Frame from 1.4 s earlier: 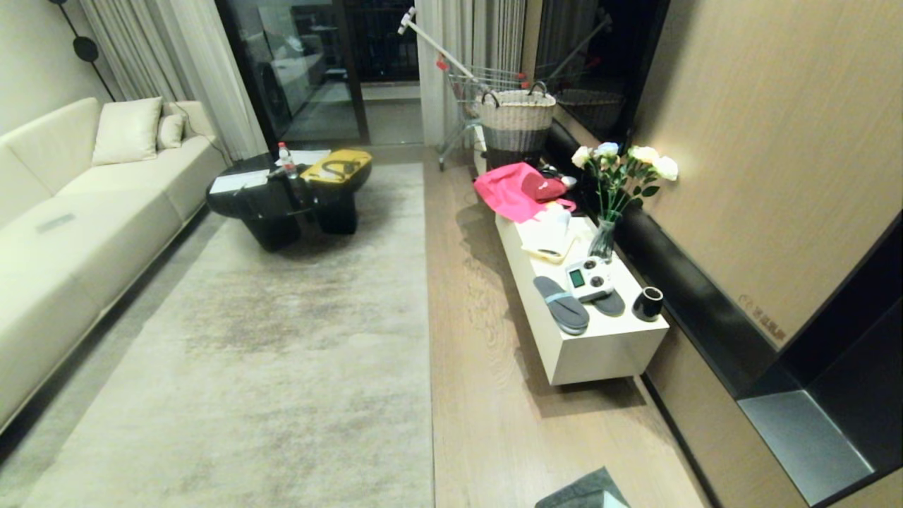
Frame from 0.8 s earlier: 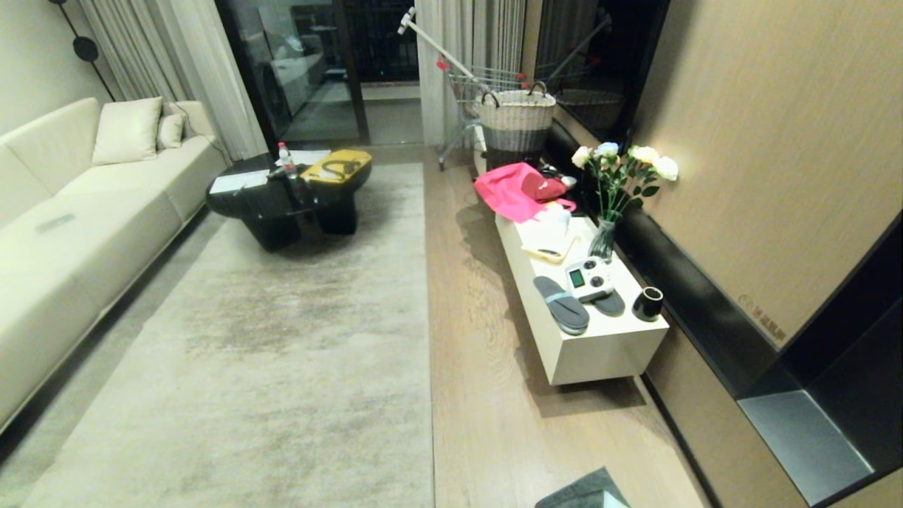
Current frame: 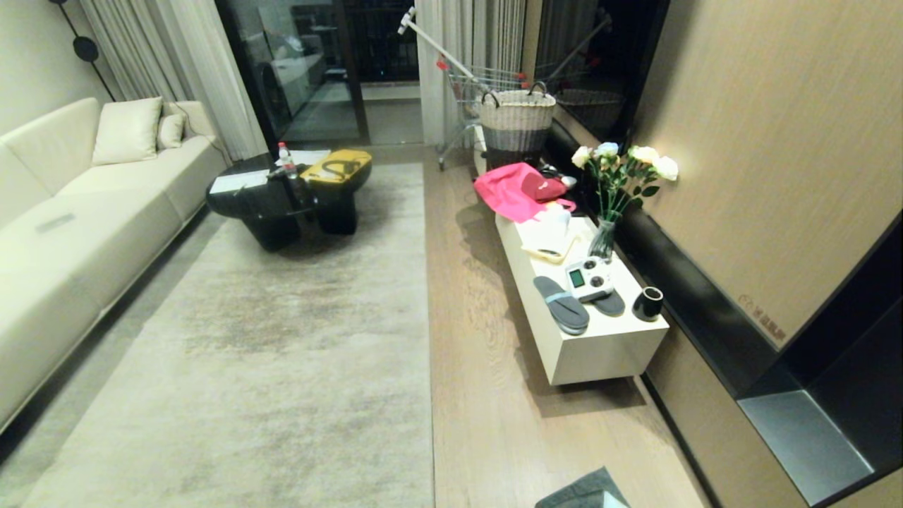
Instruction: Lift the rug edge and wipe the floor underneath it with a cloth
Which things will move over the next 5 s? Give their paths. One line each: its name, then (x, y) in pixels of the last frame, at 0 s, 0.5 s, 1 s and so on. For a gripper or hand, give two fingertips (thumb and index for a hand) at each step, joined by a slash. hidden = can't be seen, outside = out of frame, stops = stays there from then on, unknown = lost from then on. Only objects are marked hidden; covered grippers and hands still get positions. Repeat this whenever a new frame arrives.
gray and white cloth: (587, 495) (587, 495) (587, 495) (587, 495) (587, 495) (588, 494) (590, 493) (591, 492) (591, 492) (597, 489) (606, 482)
white paper sheet: (238, 182) (238, 182) (238, 182) (238, 182) (238, 182) (237, 179) (235, 174) (234, 171) (234, 171) (231, 164) (226, 152)

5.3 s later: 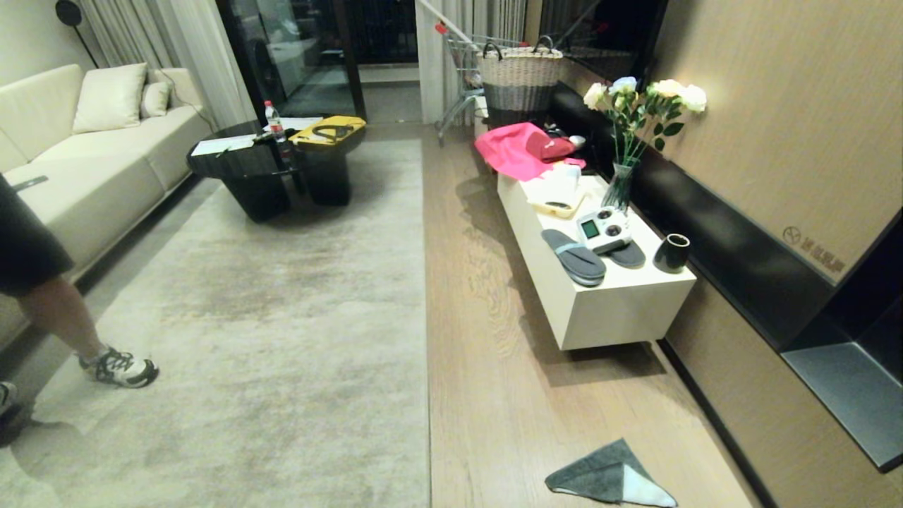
gray and white cloth: (610, 477) (615, 469) (620, 462) (623, 458) (624, 457) (624, 457) (624, 453) (625, 433) (628, 412) (632, 392) (637, 373)
white paper sheet: (223, 145) (219, 136) (215, 127) (212, 121) (199, 116) (194, 102) (215, 83) (242, 83) (31, 167) hidden hidden
human hand on the left: outside outside (165, 100)/(158, 107) (144, 78)/(135, 83) (114, 54)/(106, 57) (84, 61)/(78, 67) (31, 87)/(30, 99) outside outside outside outside
human hand on the right: outside outside outside (164, 126)/(181, 114) (160, 119)/(171, 111) (164, 99)/(171, 97) (188, 71)/(197, 71) (251, 34)/(262, 35) outside outside outside

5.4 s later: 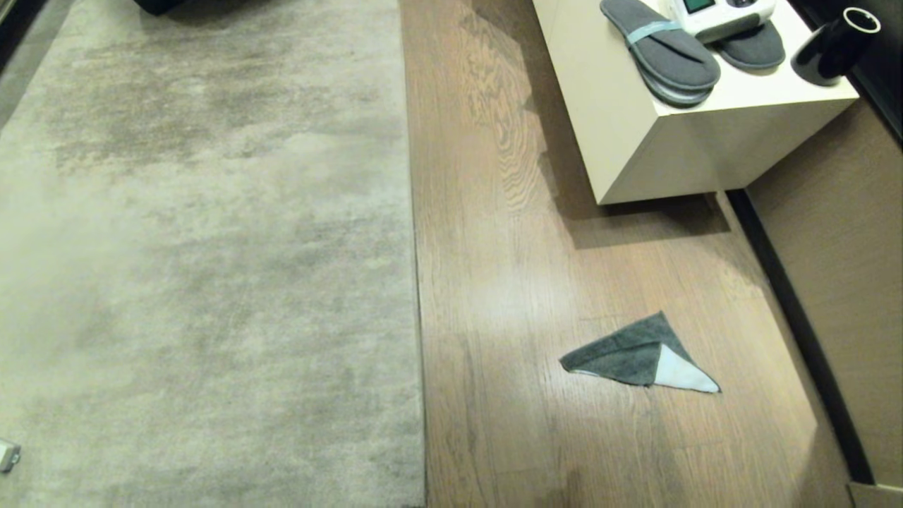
gray and white cloth: (642, 357) (648, 339) (658, 321) (668, 304) (684, 287) (702, 271) (724, 256) (734, 250) stops

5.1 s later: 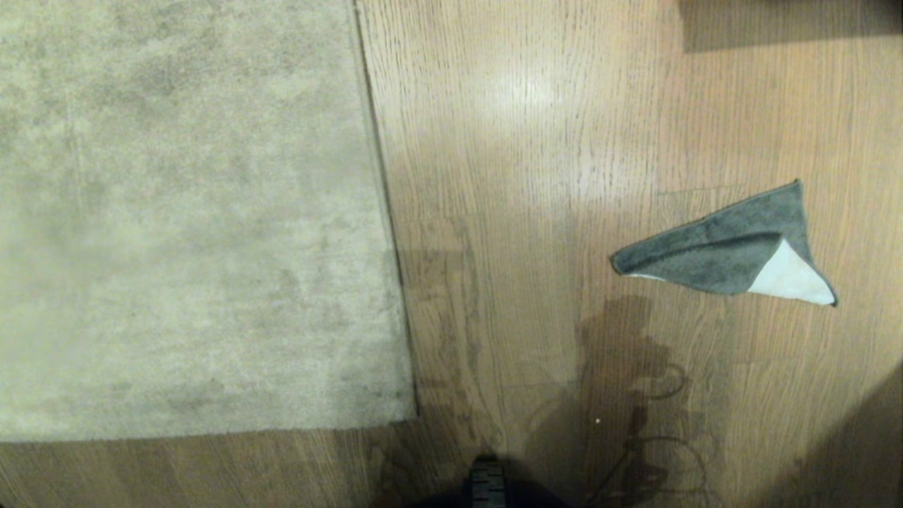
robot's right gripper: outside outside outside (857, 420)/(859, 420) (827, 351)/(828, 352) (825, 338)/(827, 338) (805, 314)/(837, 325) (782, 284)/(836, 307) (769, 279)/(830, 305) (748, 257)/(808, 283) (736, 247)/(795, 272)

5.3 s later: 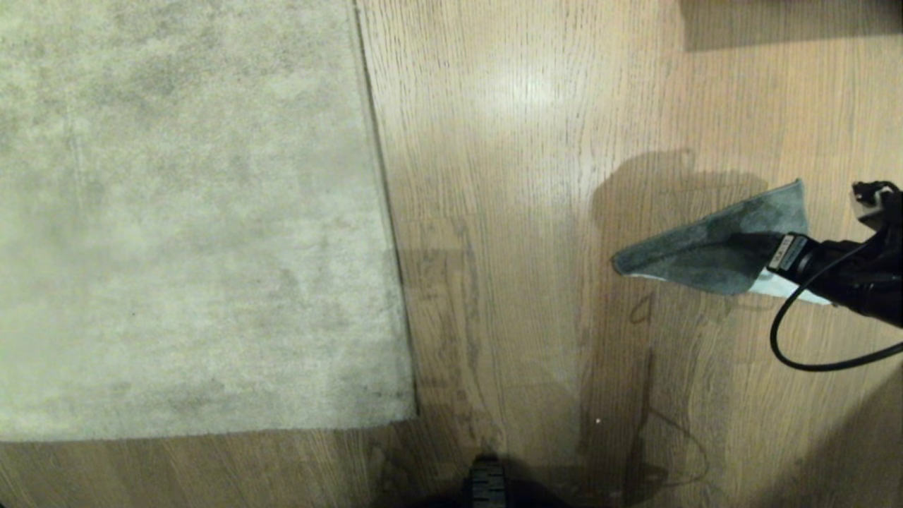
gray and white cloth: (734, 250) (734, 250) (734, 250) (739, 251) (744, 249) (747, 241) (758, 224) (787, 204) (815, 216) (830, 242) (836, 279)
robot's right gripper: (739, 238)/(797, 266) (750, 233)/(808, 263) (744, 246)/(802, 276) (740, 242)/(795, 272) (759, 245)/(789, 261) (778, 247)/(780, 248) (801, 228)/(803, 229) (850, 199)/(852, 200) (888, 213)/(891, 215) outside outside

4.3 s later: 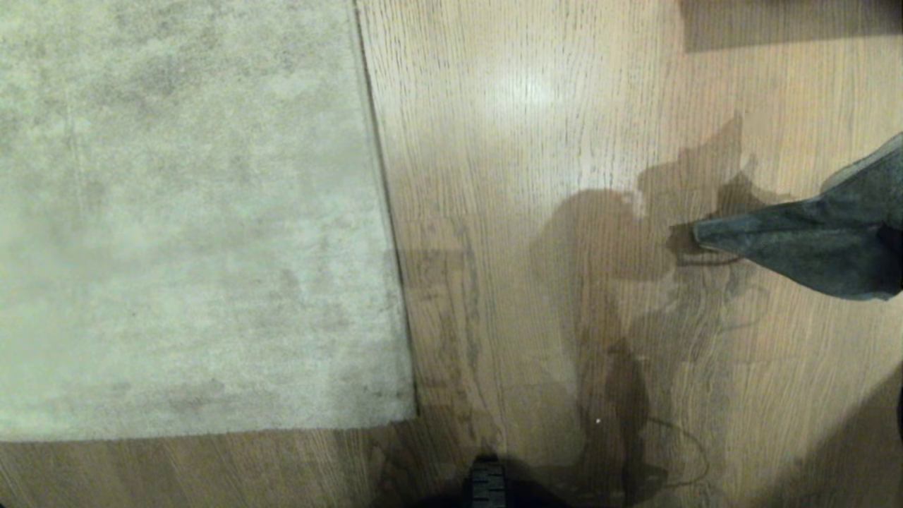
gray and white cloth: (827, 231) (837, 263) (829, 315) (822, 383) (825, 436) (825, 459) (827, 463) stops
robot's right gripper: (901, 228)/outside outside outside outside outside outside outside stops

